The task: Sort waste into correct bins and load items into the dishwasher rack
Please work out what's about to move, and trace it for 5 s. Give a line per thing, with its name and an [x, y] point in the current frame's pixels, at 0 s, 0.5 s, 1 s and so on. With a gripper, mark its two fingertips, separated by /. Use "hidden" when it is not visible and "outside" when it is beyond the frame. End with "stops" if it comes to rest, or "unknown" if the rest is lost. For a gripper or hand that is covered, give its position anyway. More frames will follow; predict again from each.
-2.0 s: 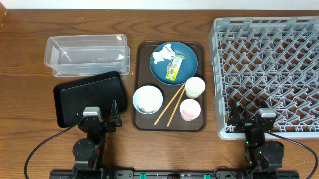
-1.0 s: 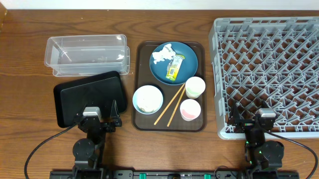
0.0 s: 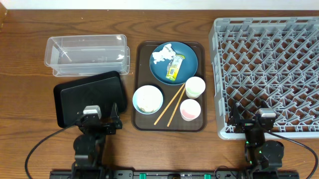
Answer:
crumpled white napkin: [163, 53] [163, 53] [163, 53] [163, 53] [163, 53] [163, 53] [164, 53] [163, 51] [144, 37] [116, 29] [93, 56]
robot's left gripper: [90, 106]/[115, 104] [90, 101]/[116, 98] [95, 107]/[121, 103] [98, 97]/[124, 94] [124, 54]/[148, 56] [150, 44]/[171, 49] [156, 52]/[174, 56] [160, 59]/[166, 60] [157, 54]/[157, 54] [112, 42]/[112, 42] [101, 46]/[118, 45]
robot's right gripper: [233, 102]/[260, 102] [235, 99]/[262, 100] [235, 94]/[263, 95] [232, 95]/[260, 96] stops

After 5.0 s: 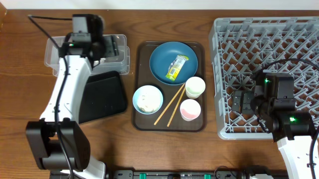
yellow snack wrapper: [176, 67] [176, 67] [176, 67] [174, 62] [159, 56] [137, 57] [115, 57] [112, 57] [112, 57] hidden [112, 57]
robot's left gripper: [101, 46]/[118, 45] [148, 48]/[167, 52] [166, 67]/[183, 73] [175, 73]/[175, 73] [143, 48]/[143, 48] [99, 48]/[106, 47] [95, 51]/[111, 49] [95, 51]/[112, 49] [96, 57]/[116, 54] [126, 69]/[148, 70] [164, 90]/[181, 97]

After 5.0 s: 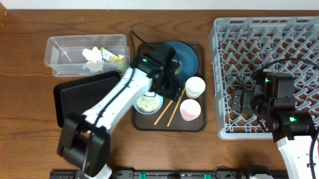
pink cup: [190, 110] [183, 103] [175, 97] [176, 89] [182, 80] [188, 72] [192, 70] [194, 73] [216, 69] [243, 63] [282, 60]
robot's left gripper: [164, 90]/[181, 97] [176, 105]/[182, 108] [169, 106]/[169, 106] [171, 68]/[171, 68] [184, 70]/[184, 69] [185, 70]/[185, 70] [190, 74]/[190, 74] [190, 75]/[191, 75] [186, 76]/[191, 73] [139, 79]/[152, 77] [117, 73]/[133, 72]
robot's right gripper: [232, 94]/[260, 95] [232, 94]/[260, 95] [234, 94]/[262, 95] [227, 83]/[252, 86] [198, 90]/[210, 81] [196, 85]/[202, 65] [195, 88]/[197, 66] [195, 83]/[197, 68] [195, 84]/[197, 71] [213, 76]/[222, 73] [281, 64]/[297, 70]

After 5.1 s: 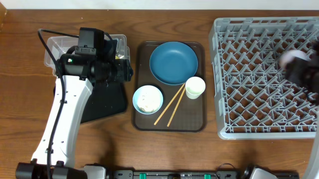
pink cup: [294, 60] hidden [318, 106] [316, 106] [315, 104] [315, 104] [315, 104] [315, 104] [315, 104] [315, 104] hidden
pale green cup: [195, 88] [195, 88] [195, 88] [195, 88] [195, 88] [195, 88] [195, 88] [192, 91] [185, 92] [172, 67] [177, 60]
robot's left gripper: [117, 73]/[132, 72] [117, 73]/[132, 72] [117, 73]/[132, 72] [116, 73]/[133, 72] [125, 70]/[141, 71] [163, 65]/[178, 70] [179, 84]/[192, 91] [183, 88]/[188, 91] [178, 93]/[179, 93] [157, 57]/[157, 57] [168, 62]/[168, 62]
robot's right gripper: [291, 67]/[308, 74] outside [318, 100]/outside [314, 83]/outside [306, 68]/outside [271, 64]/[297, 76] [271, 64]/[296, 76] [271, 64]/[296, 76] [271, 64]/[296, 76] [255, 66]/[277, 72] [206, 79]/[214, 71]

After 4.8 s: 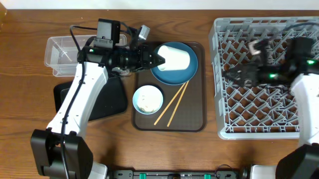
pale green cup: [174, 59] [182, 63] [183, 63] [183, 64] [189, 64] [217, 62] [246, 66] [284, 87] [297, 95] [295, 90] [293, 89]
robot's left gripper: [165, 61]/[165, 60] [173, 65]/[173, 65] [175, 66]/[175, 66] [175, 66]/[175, 66] [174, 67]/[176, 65] [143, 80]/[155, 76] [117, 81]/[133, 78] stops
robot's right gripper: [221, 74]/[233, 70] [188, 84]/[190, 68] [185, 80]/[183, 62] [185, 78]/[183, 59] [185, 75]/[183, 60] [192, 75]/[199, 70] [255, 69]/[270, 70] [295, 89]/[311, 97] [294, 88]/[309, 96] [293, 81]/[307, 90] [286, 88]/[301, 97]

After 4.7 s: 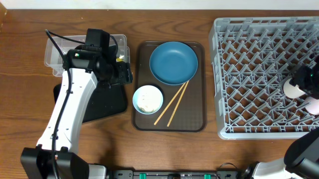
pale green cup: [295, 88] [291, 90] [288, 92] stops
light blue bowl: [148, 99] [148, 99] [148, 99] [148, 99] [148, 99] [148, 99] [150, 99] [140, 93] [120, 86] [106, 86] [91, 86]
white rice: [148, 102] [148, 102] [148, 102] [148, 102] [148, 102] [148, 102] [150, 102] [140, 96] [120, 92] [104, 98] [88, 104]
robot's left gripper: [115, 80]/[132, 77] [115, 80]/[132, 77] [120, 80]/[137, 78] [142, 84]/[159, 85] [156, 95]/[171, 99] [162, 100]/[173, 103] [165, 104]/[165, 104] [162, 97]/[162, 97] [131, 81]/[131, 81] [106, 82]/[106, 82] [89, 77]/[89, 77]
robot's right gripper: [293, 82]/[307, 90] [284, 87]/[301, 97] [280, 76]/[296, 87] [249, 71]/[266, 77] [246, 72]/[264, 77] stops

